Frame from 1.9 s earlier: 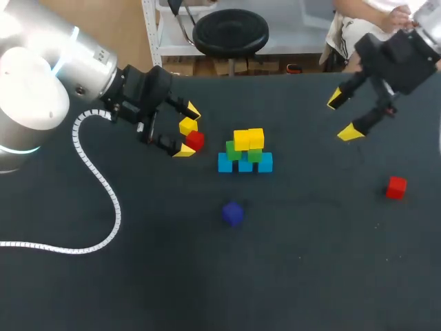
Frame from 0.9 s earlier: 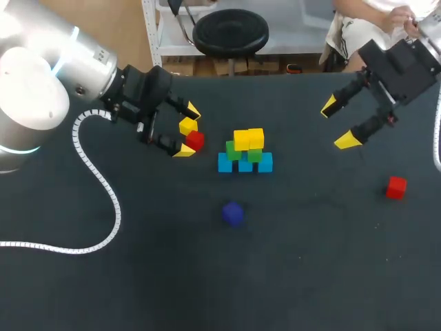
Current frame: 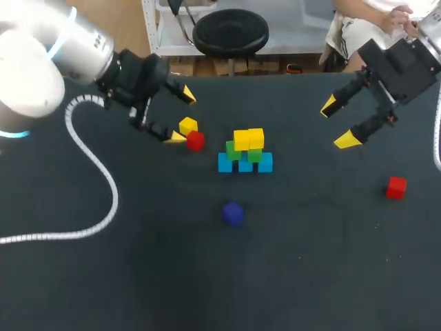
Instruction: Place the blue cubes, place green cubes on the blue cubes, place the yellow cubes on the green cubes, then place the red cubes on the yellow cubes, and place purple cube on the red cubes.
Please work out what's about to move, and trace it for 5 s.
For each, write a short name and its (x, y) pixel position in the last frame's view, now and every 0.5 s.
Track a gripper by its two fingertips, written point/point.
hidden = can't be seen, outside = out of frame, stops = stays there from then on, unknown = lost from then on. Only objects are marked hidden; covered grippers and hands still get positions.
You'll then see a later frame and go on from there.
robot's left gripper: (192, 102)/(182, 138) (186, 102)/(170, 133) (188, 101)/(169, 128) (181, 85)/(161, 111) (179, 99)/(161, 124) (196, 104)/(176, 127) (196, 109)/(178, 131) (189, 107)/(173, 128) (192, 109)/(176, 128) (195, 112)/(184, 125) (198, 109)/(176, 130)

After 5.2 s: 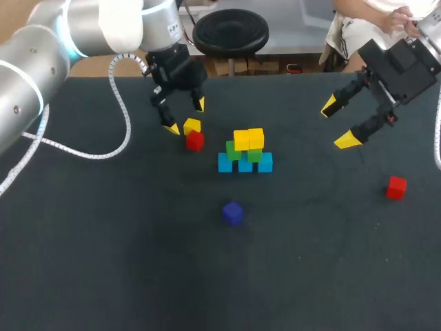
yellow cube: (192, 128) (192, 128) (194, 127) (176, 131) (171, 139) (176, 152) (168, 166) (164, 177) stops
robot's left gripper: (200, 111)/(178, 131) (202, 113)/(181, 134) (196, 124)/(189, 131) (179, 124)/(172, 130) (169, 141)/(165, 146) (181, 150)/(180, 155) (158, 171)/(159, 176) (165, 173)/(164, 181) stops

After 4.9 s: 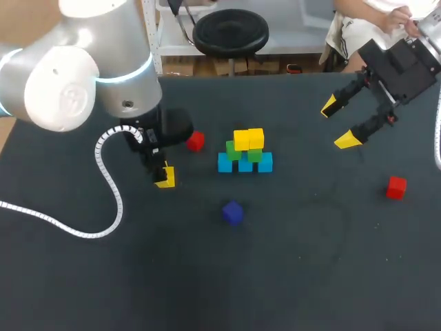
yellow cube: (165, 177) (170, 172) (184, 159) (186, 157) (188, 156) (188, 155) (189, 154) (196, 141) (205, 132) (219, 138) (222, 134)
robot's left gripper: (163, 173)/(163, 184) (166, 170)/(168, 180) (180, 156)/(182, 167) (182, 153)/(184, 163) (183, 152)/(184, 163) (183, 152)/(185, 163) (184, 150)/(186, 160) (194, 133)/(197, 143) (200, 128)/(204, 137) (215, 137)/(218, 145) (217, 131)/(221, 140)

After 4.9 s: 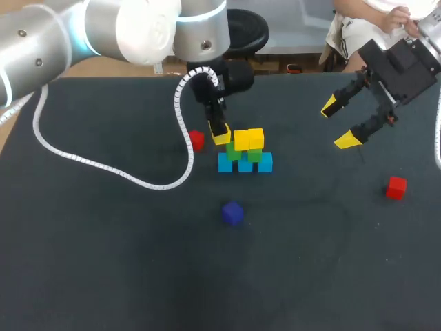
yellow cube: (221, 134) (225, 137) (226, 138) stops
robot's left gripper: (216, 131)/(219, 140) (220, 134)/(223, 142) (222, 135)/(225, 144) stops

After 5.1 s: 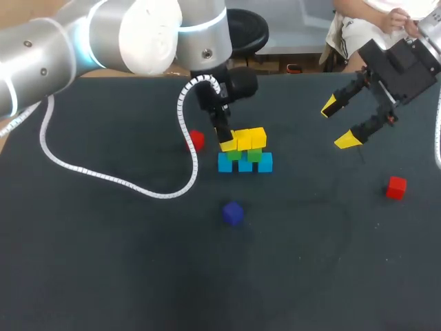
robot's left gripper: (223, 138)/(226, 147) (223, 139)/(226, 147) (223, 139)/(226, 147) (223, 138)/(227, 148) (218, 131)/(228, 155) (196, 128)/(205, 148) (203, 146)/(204, 148) (210, 144)/(210, 144) (214, 144)/(214, 144) stops

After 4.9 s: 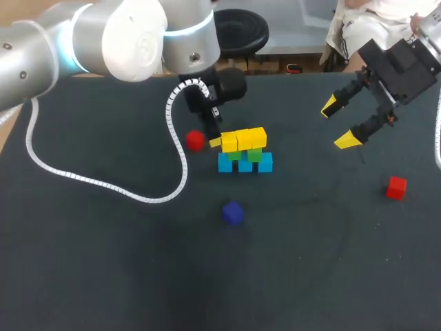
robot's left gripper: (215, 143)/(215, 144) (215, 143)/(215, 143) (216, 144)/(216, 144) (214, 146)/(214, 146) (203, 127)/(205, 144) (184, 119)/(188, 147) (180, 117)/(181, 145) (173, 124)/(173, 152) (177, 121)/(176, 147) (174, 115)/(173, 141) (189, 111)/(182, 141)

